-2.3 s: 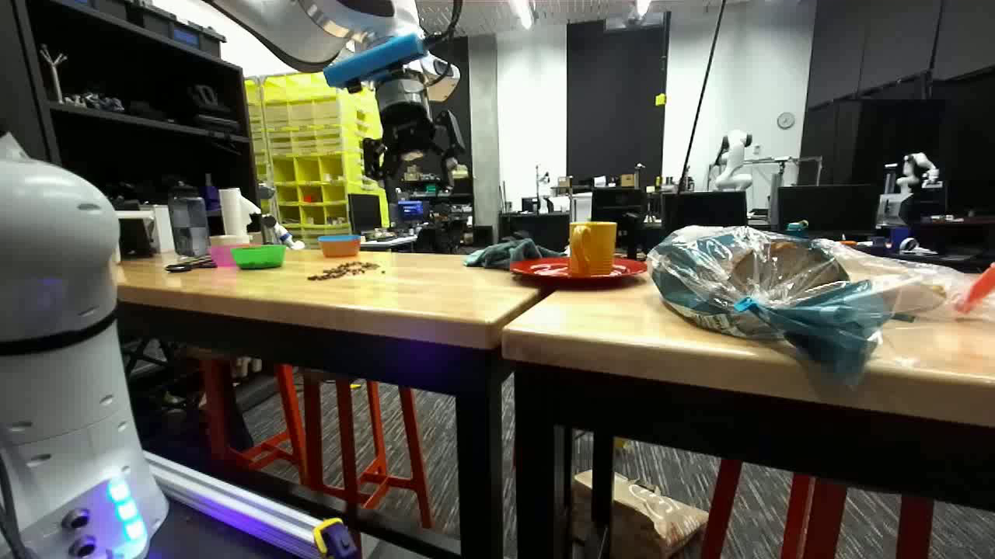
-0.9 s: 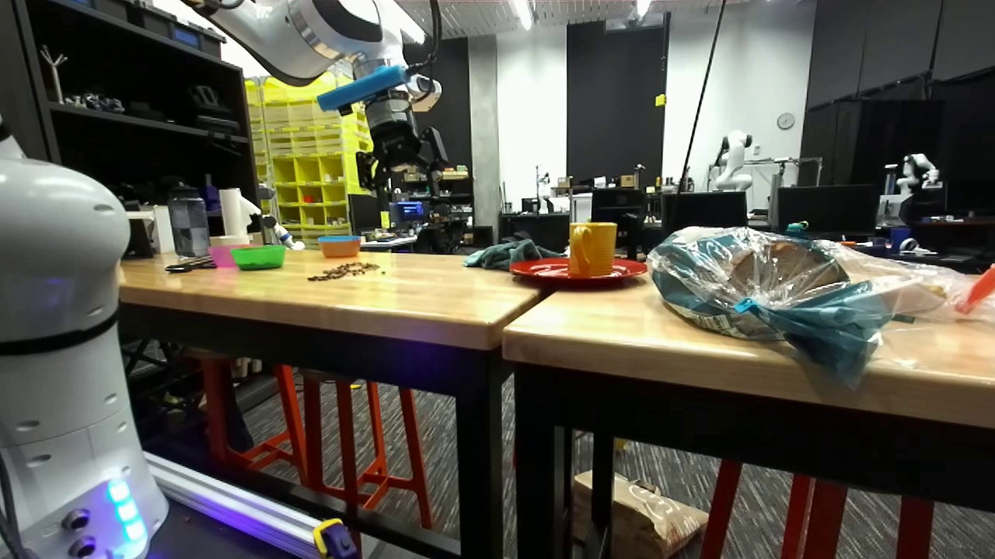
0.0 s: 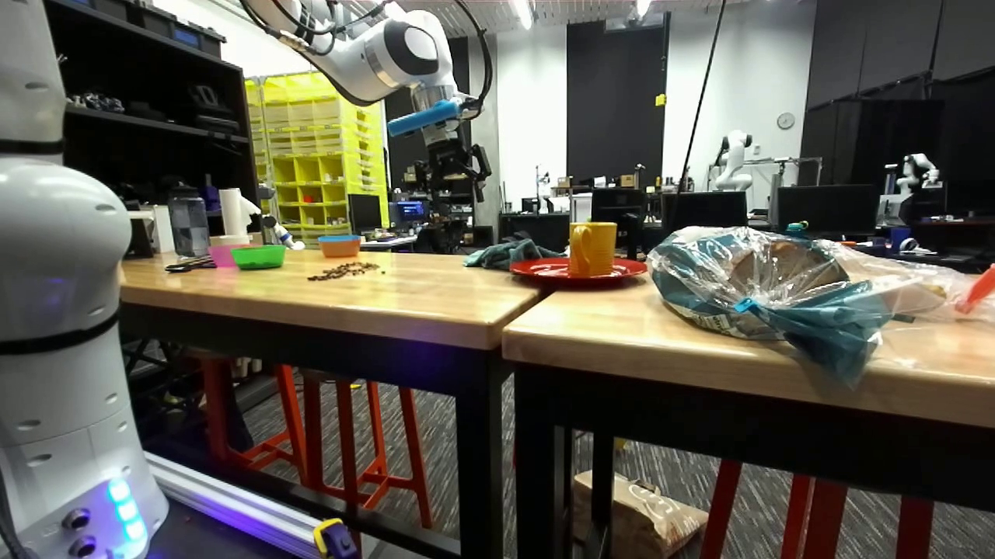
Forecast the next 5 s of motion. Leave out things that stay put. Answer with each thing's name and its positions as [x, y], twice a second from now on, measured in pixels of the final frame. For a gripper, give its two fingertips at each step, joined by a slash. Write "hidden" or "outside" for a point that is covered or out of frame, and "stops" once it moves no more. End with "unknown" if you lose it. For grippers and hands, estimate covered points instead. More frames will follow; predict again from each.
teal cloth: [513, 255] [513, 255] [513, 255] [513, 255] [514, 255] [514, 256] [513, 255] [490, 255] [468, 255] [457, 256] [443, 256]
gripper: [479, 205]/[441, 214] [501, 219]/[464, 227] [516, 232]/[481, 239] [519, 243]/[485, 250] [523, 244]/[489, 251] [519, 254]/[501, 258] [505, 258]/[502, 259] [477, 260]/[474, 261] [451, 260]/[449, 261] [444, 262]/[441, 262] [431, 262]/[428, 262]

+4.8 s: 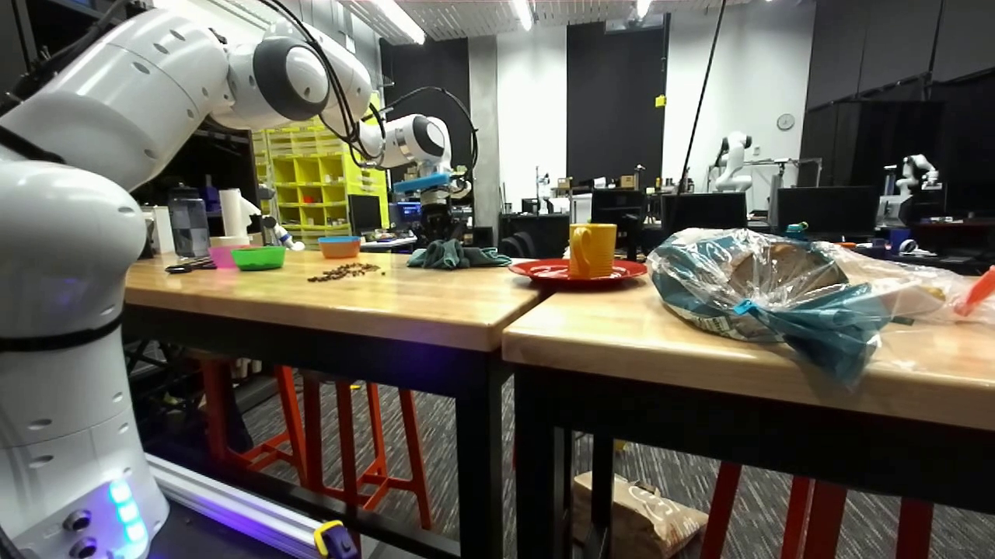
teal cloth: [452, 256] [429, 255] [414, 252] [402, 250] [398, 251] [394, 251] [392, 252] [388, 255] [383, 258] [377, 260] [375, 261]
gripper: [439, 262]/[436, 262] [417, 261]/[414, 261] [401, 259]/[398, 260] [393, 258]/[391, 259] [393, 259]/[391, 259] [393, 259]/[391, 260] [394, 261]/[392, 262] [393, 264]/[391, 265] [387, 267]/[384, 268] [380, 269]/[378, 270] [378, 270]/[376, 271]

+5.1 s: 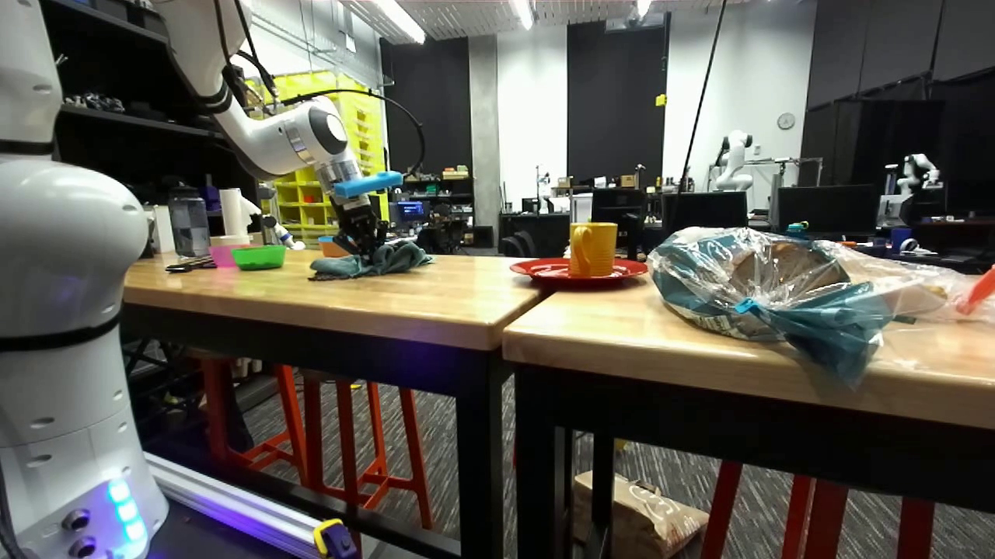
teal cloth: [375, 261] [373, 262] [368, 262] [367, 258] [369, 243] [372, 223] [372, 211] [370, 206] [372, 219] [373, 231] [372, 242]
gripper: [378, 270]/[376, 271] [377, 270]/[374, 271] [371, 269]/[369, 270] [370, 258]/[367, 258] [368, 233]/[366, 234] [367, 200]/[365, 202] [370, 182]/[368, 183] [366, 178]/[364, 180] [368, 192]/[366, 194] [371, 207]/[368, 209] [376, 232]/[373, 233]

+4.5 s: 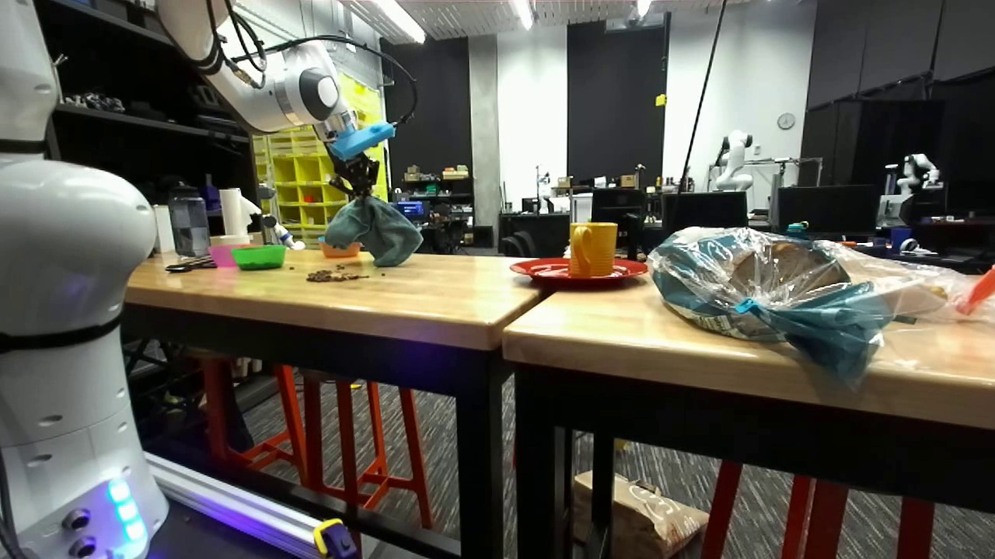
teal cloth: [373, 230] [372, 241] [372, 252] [370, 257] [367, 259] [365, 262] [365, 259] [369, 241] [375, 212] [402, 195] [413, 208]
gripper: [370, 206]/[368, 208] [375, 230]/[373, 231] [373, 257]/[370, 258] [364, 263]/[362, 264] [363, 266]/[360, 267] [360, 270]/[357, 271] [363, 261]/[360, 262] [364, 220]/[361, 221] [372, 185]/[370, 186] [399, 160]/[396, 162] [414, 177]/[411, 178]

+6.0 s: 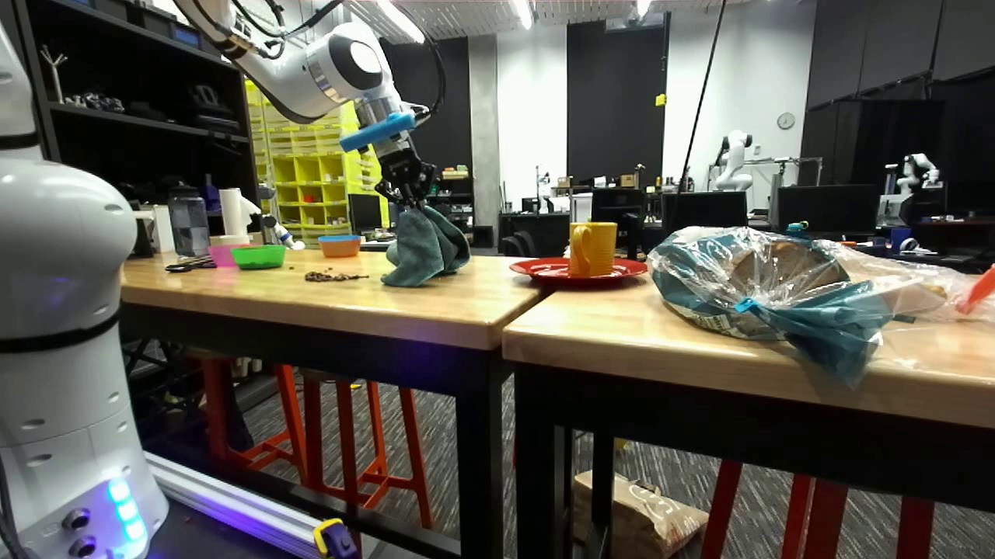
teal cloth: [426, 247] [424, 256] [422, 265] [414, 267] [400, 267] [378, 267] [353, 267] [326, 267] [299, 266] [295, 266] [304, 266]
gripper: [424, 221]/[421, 223] [417, 246]/[415, 247] [410, 263]/[407, 263] [405, 271]/[402, 271] [391, 273]/[389, 273] [370, 273]/[368, 274] [349, 274]/[347, 274] [320, 274]/[320, 274] [295, 273]/[294, 273] [279, 273]/[279, 273] [286, 272]/[286, 272]

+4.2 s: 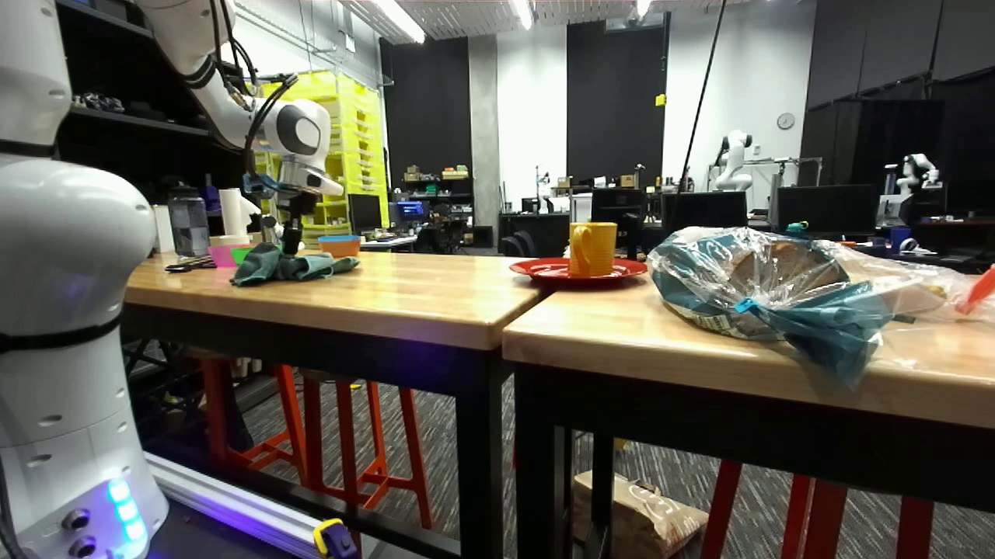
teal cloth: [289, 266] [298, 266] [307, 266] [317, 266] [314, 260] [314, 250] [326, 236] [336, 239] [327, 256] [317, 272] [300, 275]
gripper: [286, 273]/[286, 273] [280, 273]/[280, 273] [293, 272]/[293, 272] [316, 270]/[315, 270] [315, 258]/[314, 258] [313, 232]/[311, 232] [328, 207]/[326, 208] [343, 213]/[341, 214] [339, 245]/[337, 246] [316, 265]/[315, 266] [293, 273]/[293, 273]

